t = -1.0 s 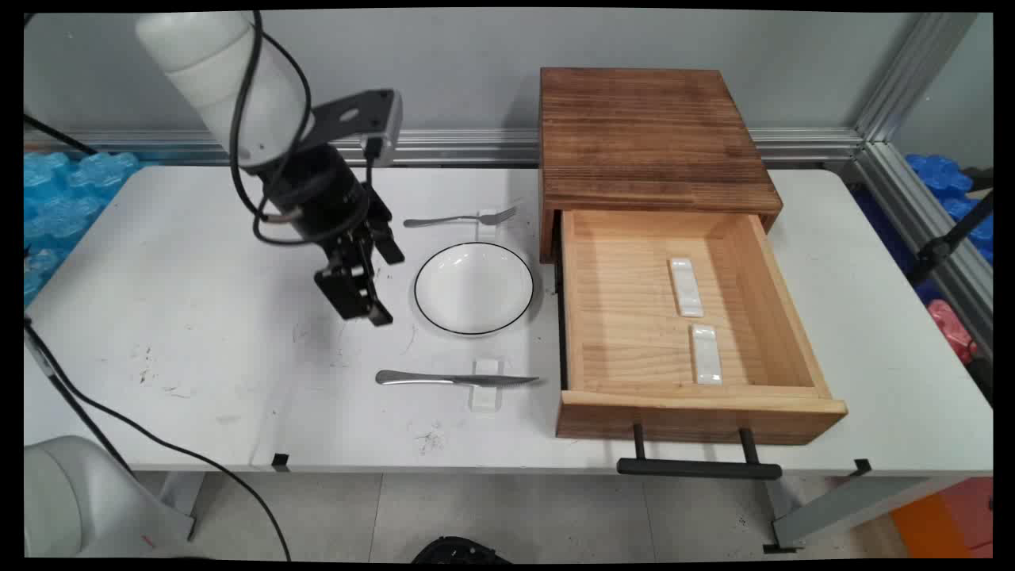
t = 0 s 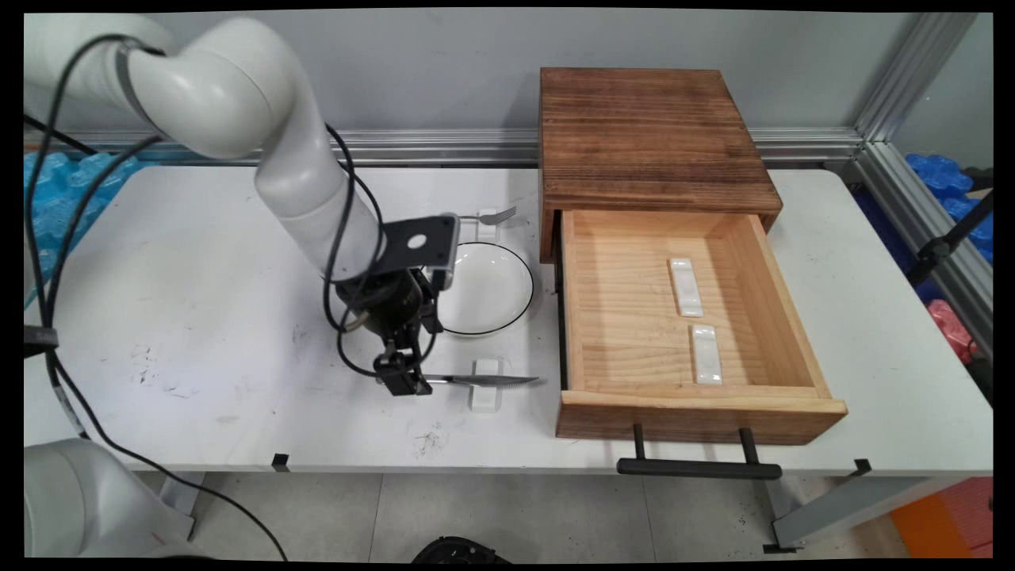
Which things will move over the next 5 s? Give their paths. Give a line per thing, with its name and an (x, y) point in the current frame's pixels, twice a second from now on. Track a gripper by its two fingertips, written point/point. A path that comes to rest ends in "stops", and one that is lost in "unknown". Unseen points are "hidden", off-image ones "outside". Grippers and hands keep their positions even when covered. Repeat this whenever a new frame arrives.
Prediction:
silver table knife: (457, 379) (457, 379) (457, 379) (454, 379) (451, 379) (437, 363) (428, 328) (470, 288) (555, 259) (646, 257) (679, 291)
black robot gripper: (423, 392)/(435, 330) (431, 401)/(439, 345) (436, 406)/(441, 358) (439, 397)/(442, 366) (442, 388)/(444, 373) (429, 371)/(431, 358) (420, 336)/(423, 324) (461, 296)/(462, 283) (544, 268)/(543, 256) (635, 267)/(634, 254) (671, 299)/(669, 286)

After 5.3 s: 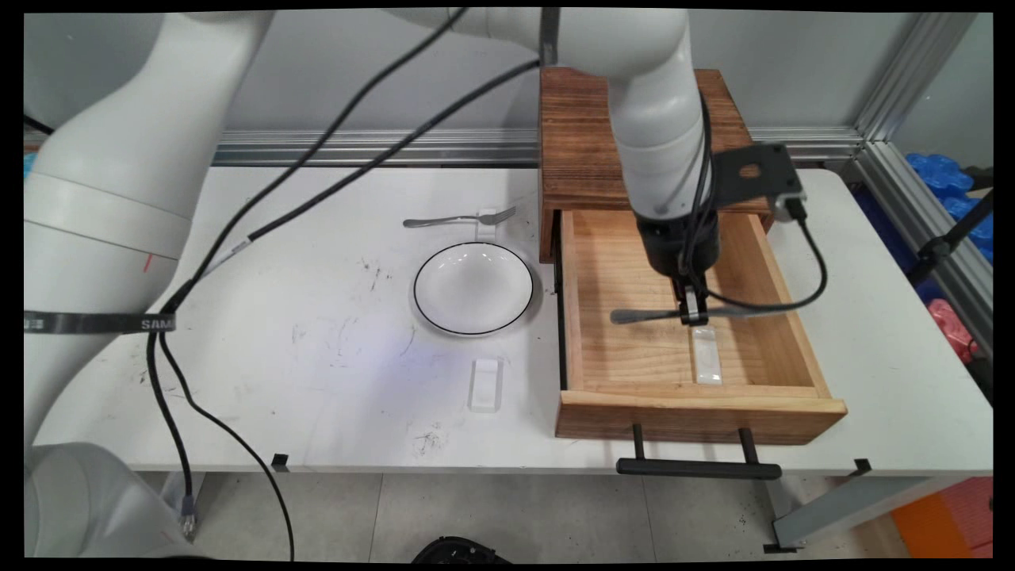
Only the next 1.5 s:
silver table knife: (701, 314) (692, 336) (683, 353) (679, 357)
black robot gripper: (695, 320)/(693, 308) (684, 344)/(683, 331) (674, 360)/(672, 345) (672, 374)/(669, 339)

